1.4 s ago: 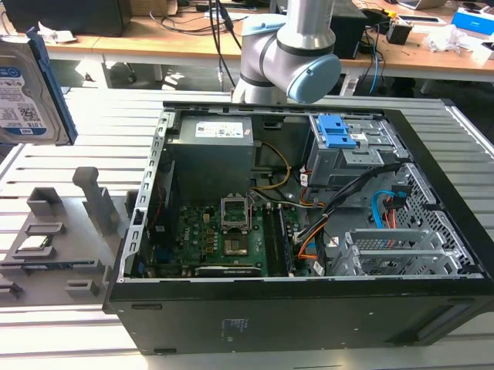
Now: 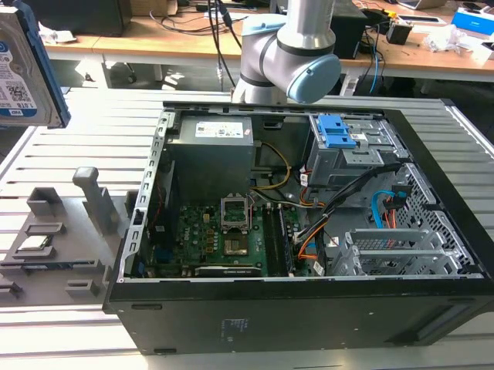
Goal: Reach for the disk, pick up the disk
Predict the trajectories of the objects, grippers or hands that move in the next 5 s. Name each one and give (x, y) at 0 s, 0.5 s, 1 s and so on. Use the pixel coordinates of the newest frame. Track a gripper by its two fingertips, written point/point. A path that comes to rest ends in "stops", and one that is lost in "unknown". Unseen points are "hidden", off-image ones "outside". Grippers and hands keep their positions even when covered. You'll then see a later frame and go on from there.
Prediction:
hard disk in blue caddy: (5, 65) (3, 59) (2, 54) (1, 48) (0, 46) (0, 46) (15, 46) (29, 46) (46, 47) (67, 47) (79, 48)
gripper: outside outside outside outside outside outside outside outside (18, 9)/(6, 18) (35, 9)/(25, 18) (51, 10)/(41, 18)

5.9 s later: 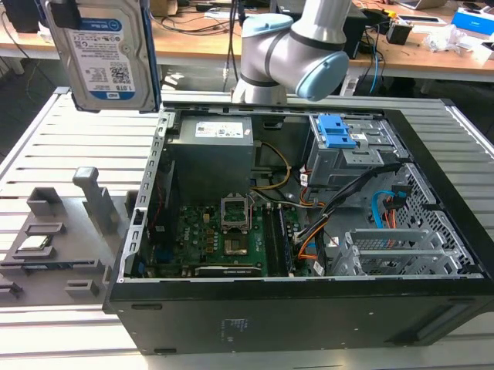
hard disk in blue caddy: (103, 48) (119, 48) (135, 49) (153, 49) (172, 49) (190, 49) (204, 50) (218, 50) (234, 50) (253, 51) (269, 51)
gripper: (76, 11)/(68, 19) (91, 11)/(84, 20) (111, 12)/(105, 21) (130, 13)/(125, 21) (148, 13)/(144, 22) (167, 14)/(164, 22) (181, 15)/(179, 23) (195, 15)/(194, 24) (210, 16)/(210, 24) (234, 17)/(234, 25) (251, 17)/(253, 26)

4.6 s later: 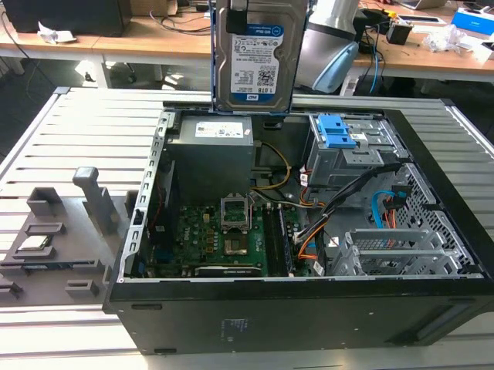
hard disk in blue caddy: (256, 51) (273, 51) (289, 52) (305, 53) (322, 53) (327, 53) (328, 54) (329, 55) (330, 58) (332, 62) (333, 66)
gripper: (237, 17)/(238, 25) (254, 18)/(256, 26) (267, 18)/(270, 26) (286, 19)/(290, 27) (301, 20)/(305, 28) (309, 20)/(314, 28) (310, 20)/(315, 29) (310, 21)/(315, 30) (312, 24)/(317, 33) (313, 27)/(319, 36) (315, 30)/(321, 40)

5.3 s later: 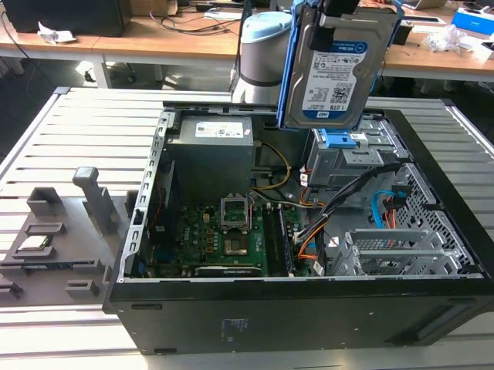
hard disk in blue caddy: (334, 69) (337, 73) (338, 77) (340, 81) (342, 85) (344, 88) (345, 92) (347, 96) (349, 100) (351, 104) (354, 108)
gripper: (316, 32)/(322, 42) (318, 37)/(324, 47) (320, 39)/(326, 50) (322, 43)/(328, 54) (323, 46)/(330, 57) (325, 49)/(332, 61) (327, 52)/(334, 65) (328, 55)/(336, 68) (330, 59)/(338, 72) (332, 62)/(340, 76) (333, 65)/(342, 79)

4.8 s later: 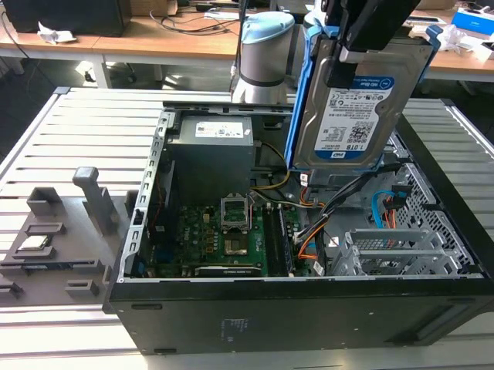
hard disk in blue caddy: (353, 106) (355, 111) (358, 117) (361, 123) (365, 130) (368, 137) (372, 143) (377, 148) (382, 152) (391, 157) (418, 159)
gripper: (333, 64)/(341, 78) (335, 67)/(343, 81) (337, 72)/(346, 87) (339, 76)/(348, 92) (341, 79)/(350, 95) (345, 86)/(354, 103) (351, 98)/(362, 117) (352, 97)/(362, 119) (356, 107)/(366, 129) (371, 109)/(382, 131) (404, 112)/(418, 134)

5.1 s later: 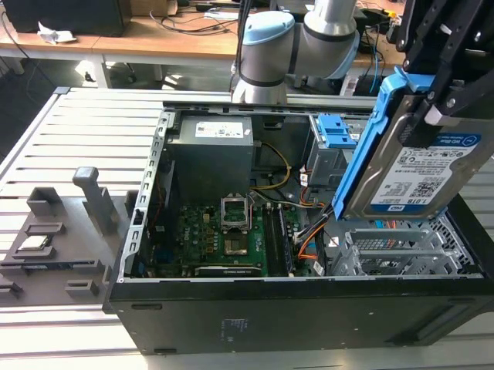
hard disk in blue caddy: (424, 160) (436, 161) (445, 163) (449, 167) (451, 169) (451, 171) (451, 173) (451, 174) (450, 177) (449, 182) (447, 187)
gripper: (407, 112)/(421, 135) (423, 113)/(439, 135) (432, 116)/(448, 138) (434, 120)/(450, 142) (434, 123)/(449, 146) (433, 126)/(449, 148) (433, 128)/(448, 150) (433, 130)/(448, 152) (432, 134)/(447, 156) (430, 139)/(444, 162) (428, 145)/(442, 167)

